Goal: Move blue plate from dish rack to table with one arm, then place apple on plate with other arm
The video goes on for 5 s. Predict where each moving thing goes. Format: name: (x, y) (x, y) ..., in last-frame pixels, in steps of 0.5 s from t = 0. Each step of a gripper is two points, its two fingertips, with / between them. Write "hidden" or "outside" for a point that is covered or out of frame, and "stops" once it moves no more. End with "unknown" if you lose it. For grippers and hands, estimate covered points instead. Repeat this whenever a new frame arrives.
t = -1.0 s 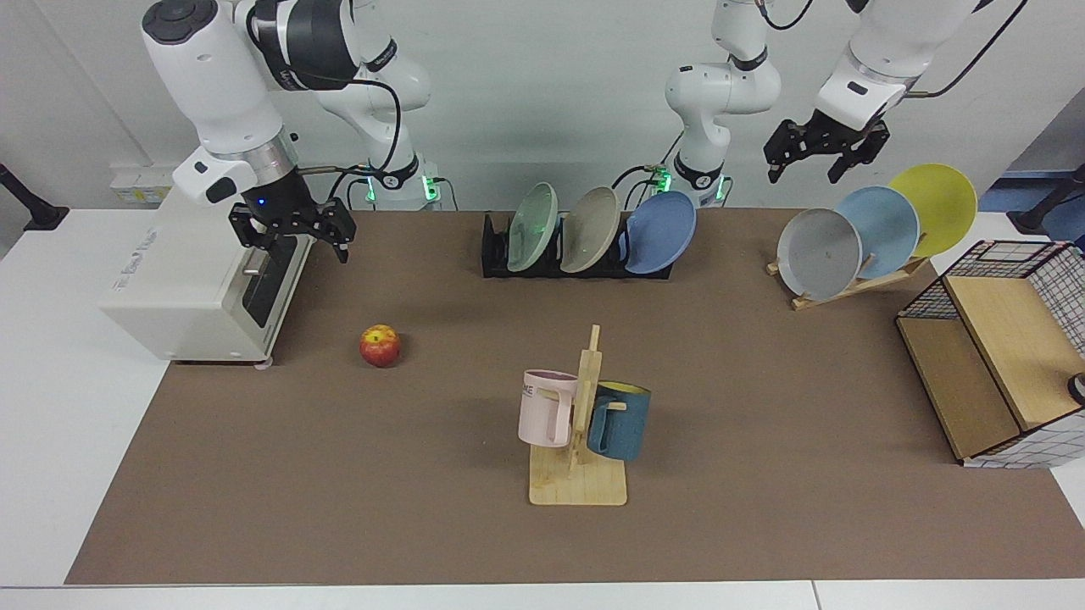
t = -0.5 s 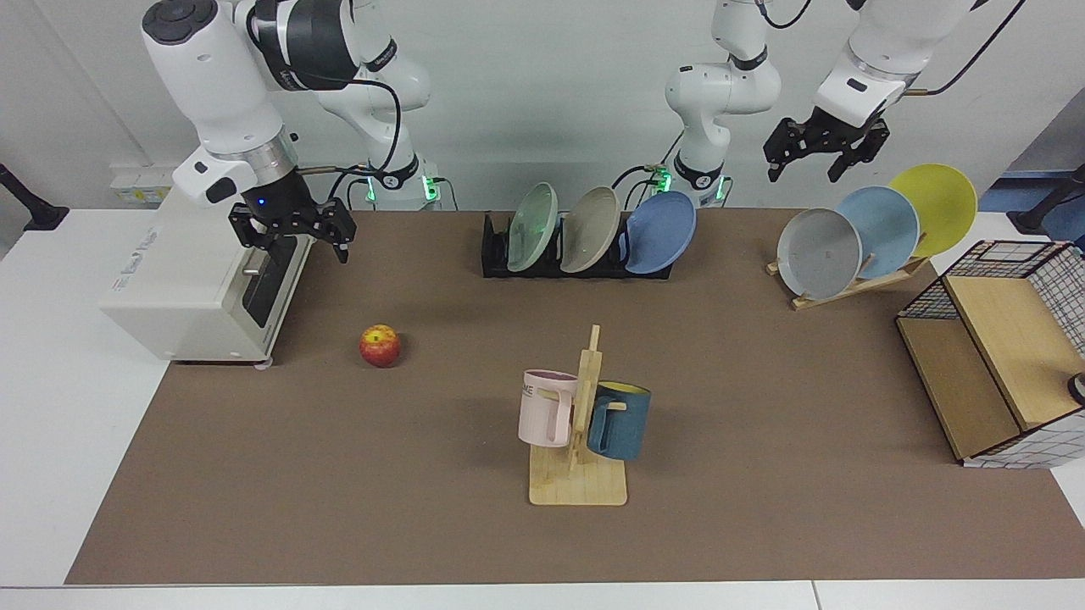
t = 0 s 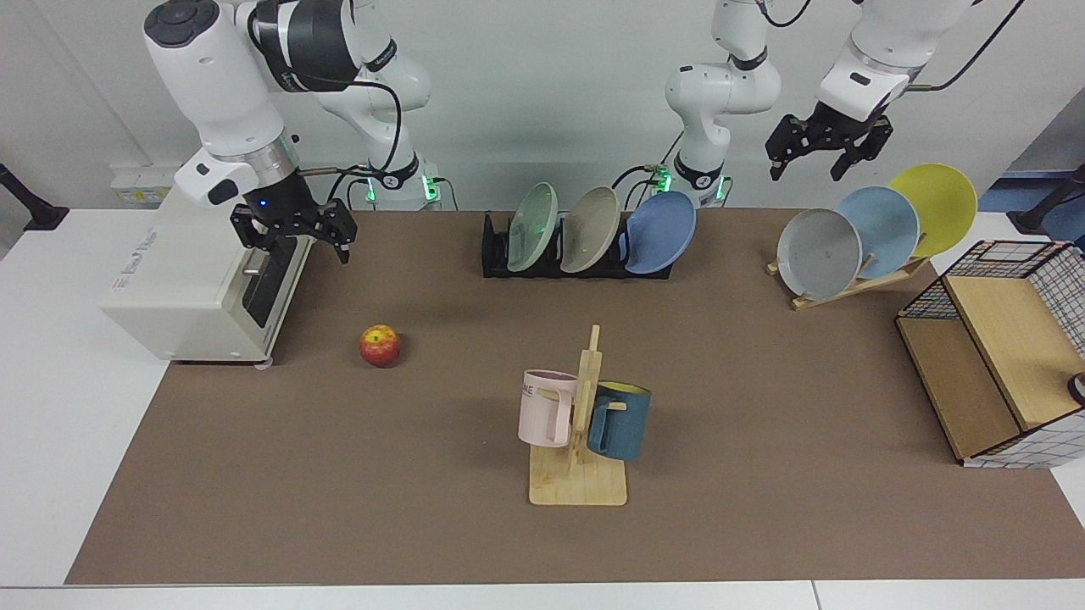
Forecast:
red apple: (380, 346) (380, 346) (380, 346) (380, 346) (380, 346) (380, 346) (378, 346) (373, 343) (363, 331) (350, 308) (342, 290)
blue plate: (658, 232) (658, 232) (658, 232) (658, 232) (658, 232) (658, 232) (655, 230) (664, 228) (673, 243) (662, 287) (613, 317)
left gripper: (266, 261)/(346, 263) (284, 274)/(359, 273) (311, 327)/(377, 324) (329, 344)/(387, 342) (340, 346)/(392, 345) (350, 350)/(399, 348) (357, 351)/(400, 352) (352, 348)/(395, 350) (339, 334)/(388, 338) (325, 310)/(376, 316) (316, 293)/(370, 300)
right gripper: (775, 180)/(836, 180) (780, 186)/(841, 186) (744, 200)/(802, 200) (697, 211)/(751, 214) (670, 223)/(718, 226) (662, 225)/(700, 227) (666, 221)/(686, 222) (682, 219)/(694, 218) (695, 234)/(704, 233) (689, 277)/(697, 280) (642, 308)/(647, 314)

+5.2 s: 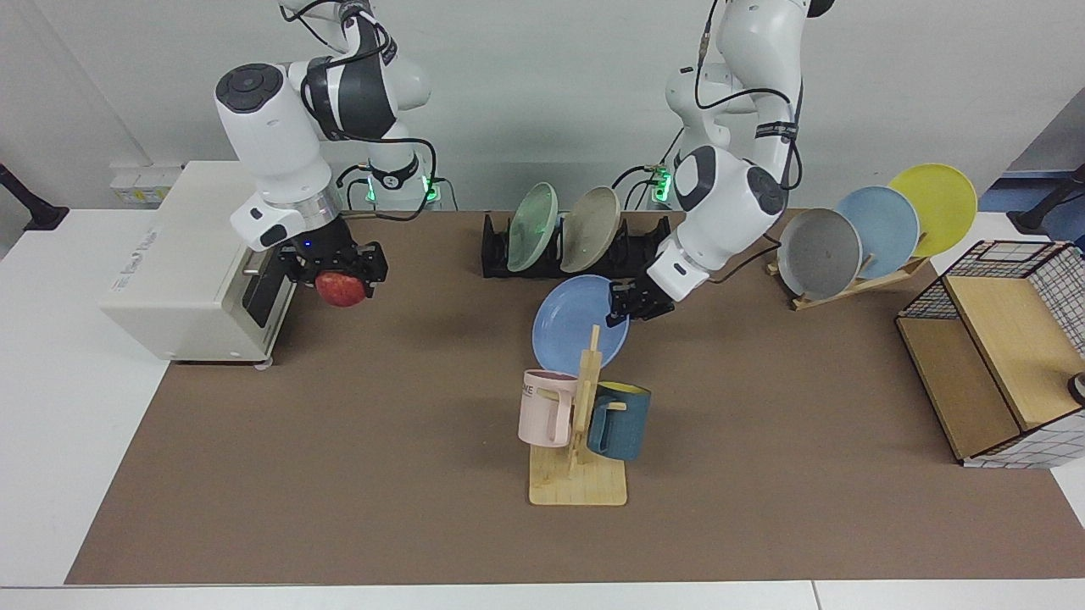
red apple: (341, 285) (341, 285) (347, 284) (376, 282) (468, 283) (527, 317) (531, 333) stops
blue plate: (580, 325) (541, 321) (535, 330) stops
left gripper: (314, 288)/(370, 295) (314, 288)/(370, 295) (320, 287)/(376, 294) (350, 284)/(404, 290) (444, 284)/(492, 291) (504, 317)/(549, 325) (510, 333)/(553, 341) (508, 327)/(557, 337) (488, 322)/(543, 331) (399, 328)/(459, 330) (309, 339)/(373, 337)
right gripper: (609, 319)/(614, 324) (570, 314)/(575, 320) (582, 320)/(592, 326) (635, 327)/(653, 331) (712, 270)/(759, 273) (740, 233)/(802, 238) (747, 230)/(813, 235) (752, 230)/(819, 236) (758, 230)/(826, 236) (769, 231)/(835, 236) (780, 232)/(844, 236)

